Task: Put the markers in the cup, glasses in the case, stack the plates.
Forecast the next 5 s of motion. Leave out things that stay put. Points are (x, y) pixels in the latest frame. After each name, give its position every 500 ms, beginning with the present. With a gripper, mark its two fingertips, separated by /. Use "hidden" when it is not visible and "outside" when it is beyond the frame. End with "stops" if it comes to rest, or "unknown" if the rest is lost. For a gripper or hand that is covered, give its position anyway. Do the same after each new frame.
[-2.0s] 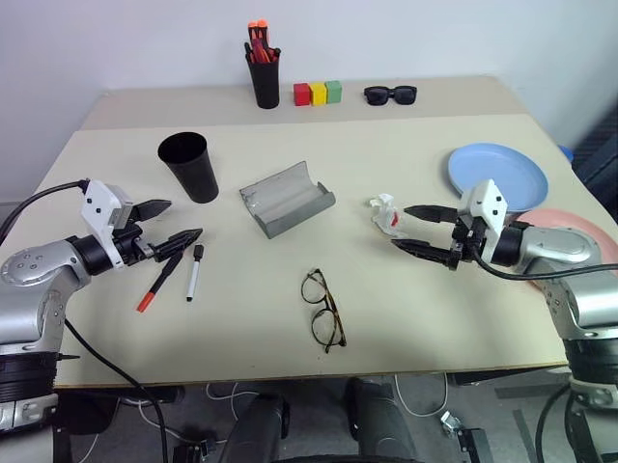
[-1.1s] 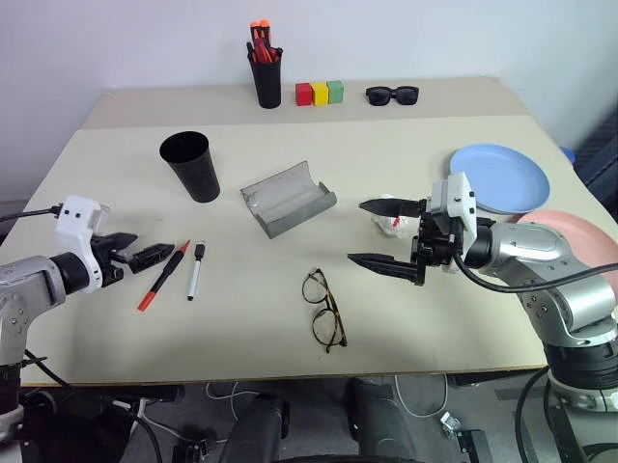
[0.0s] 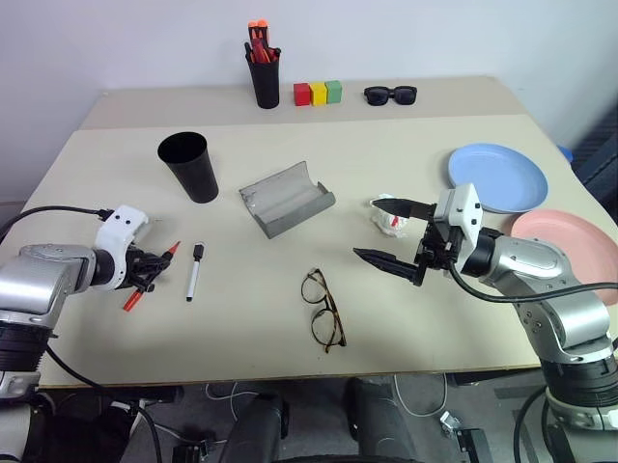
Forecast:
red and black marker: (152, 276) (153, 196) (154, 97) (173, 140) (169, 166) (174, 165) (174, 165) hidden hidden (180, 163) (179, 163)
white marker with black cap: (195, 272) (195, 272) (195, 272) (195, 272) (188, 275) (191, 273) (195, 256) (216, 172) (201, 103) (170, 114) (187, 158)
left gripper: (160, 258)/(169, 262) (156, 179)/(165, 181) (149, 80)/(159, 80) (147, 87)/(177, 91) (166, 100)/(204, 119) (181, 184)/(219, 197) (185, 229)/(213, 234) (212, 147)/(227, 150) (195, 80)/(206, 81) (156, 86)/(172, 88) (181, 110)/(221, 120)
right gripper: (371, 202)/(352, 249) (369, 198)/(351, 245) (367, 193)/(348, 240) (367, 192)/(348, 239) (366, 190)/(347, 238) (360, 189)/(341, 236) stops

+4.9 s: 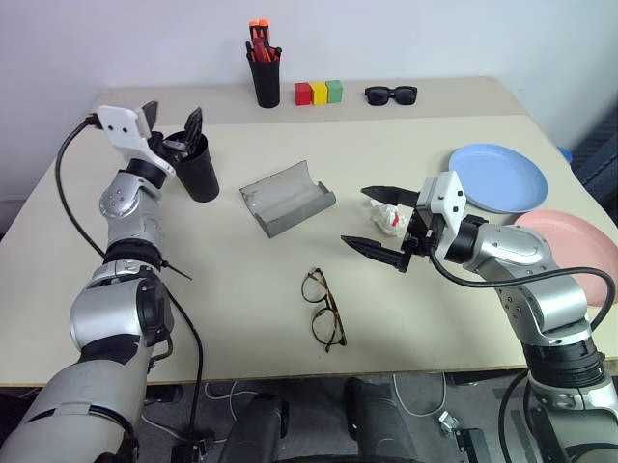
white marker with black cap: (187, 158) hidden hidden hidden (190, 174) (190, 174) hidden (190, 174) stops
grey glasses case: (288, 200) (285, 200) (281, 205) (277, 209) (267, 225) (262, 222) stops
tortoiseshell glasses: (324, 310) (323, 310) (323, 310) (323, 310) (323, 310) (323, 310) (323, 310) (323, 310) (323, 310) (321, 308) (314, 291)
left gripper: (157, 100)/(200, 107) (277, 150)/(303, 171) (278, 178)/(296, 193) (279, 206)/(289, 216) (272, 238)/(275, 244) (275, 228)/(273, 256) (260, 204)/(261, 246) (251, 211)/(253, 254) (255, 204)/(257, 250) (256, 203)/(260, 248) (250, 202)/(256, 244)
right gripper: (361, 190)/(341, 236) (362, 189)/(342, 234) (363, 187)/(343, 233) (365, 186)/(343, 231) (366, 184)/(344, 230) (363, 191)/(340, 233) (355, 221)/(328, 251) (363, 263)/(331, 282) (344, 290)/(319, 308) (323, 300)/(315, 305) (321, 281)/(316, 286)

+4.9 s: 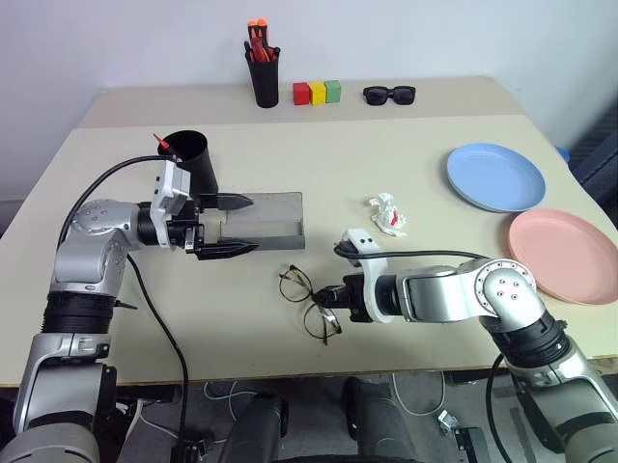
red and black marker: (180, 163) (171, 163) (166, 163) (166, 163) (166, 163) (163, 163) hidden (166, 163) stops
white marker with black cap: (190, 174) (182, 174) (178, 175) (178, 175) (178, 175) (175, 175) hidden hidden hidden (178, 175) (179, 175)
tortoiseshell glasses: (310, 304) (330, 239) (295, 198) (257, 207) (257, 220) (251, 234) (251, 236) (252, 236) (252, 236) (252, 237) hidden
pink plate: (567, 256) (562, 251) stops
left gripper: (254, 202)/(259, 244) (233, 203)/(243, 242) (214, 218)/(226, 256) (203, 224)/(218, 263) (203, 220)/(219, 258) (206, 217)/(222, 255) (212, 185)/(236, 220) (230, 158)/(257, 187) (243, 171)/(262, 189) (256, 184)/(267, 191) (261, 181)/(275, 191)
right gripper: (317, 293)/(312, 298) (336, 232)/(332, 237) (301, 193)/(297, 198) (265, 200)/(261, 205) (263, 215)/(259, 220) (262, 212)/(252, 234) (280, 179)/(261, 208) (311, 164)/(285, 194) (324, 172)/(298, 203) (337, 179)/(311, 212) (345, 176)/(318, 209)

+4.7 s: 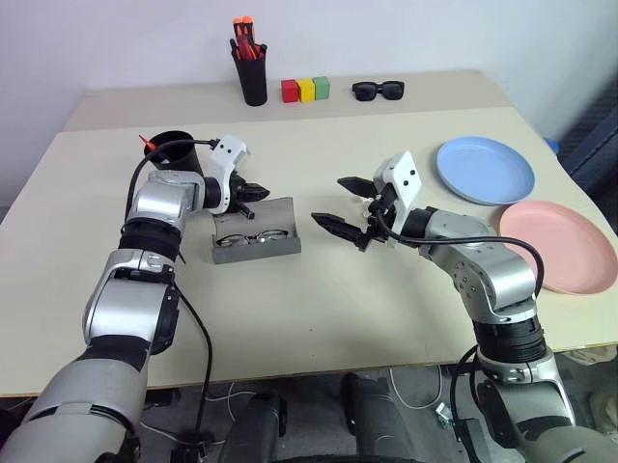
red and black marker: (166, 163) (169, 164) (171, 165) (180, 163) (180, 163) (177, 164) (174, 165) stops
grey glasses case: (256, 230) (257, 235) (258, 241) (265, 241) (265, 241) (264, 241) (262, 242) stops
pink plate: (560, 248) (561, 248) (562, 249) (568, 256) (576, 252) (562, 236) (519, 196) (489, 170) stops
crumpled white tissue: (380, 211) (381, 211) (382, 211) (387, 214) (387, 214) (386, 214) (384, 213) (380, 212) (380, 212) (378, 203) (427, 173)
left gripper: (261, 187)/(270, 192) (261, 176)/(278, 190) (261, 165)/(285, 188) (272, 176)/(286, 216) (285, 176)/(295, 218) (282, 171)/(293, 211) (273, 168)/(287, 208) (268, 165)/(285, 205) (276, 159)/(294, 200) (274, 163)/(294, 204) (258, 166)/(278, 204)
right gripper: (337, 180)/(311, 214) (350, 173)/(322, 206) (363, 165)/(334, 198) (506, 202)/(464, 220) (537, 248)/(523, 257) (530, 236)/(521, 244) (497, 199)/(488, 208) (481, 135)/(442, 150) (406, 193)/(375, 206) (384, 205)/(375, 211) (403, 175)/(389, 190)

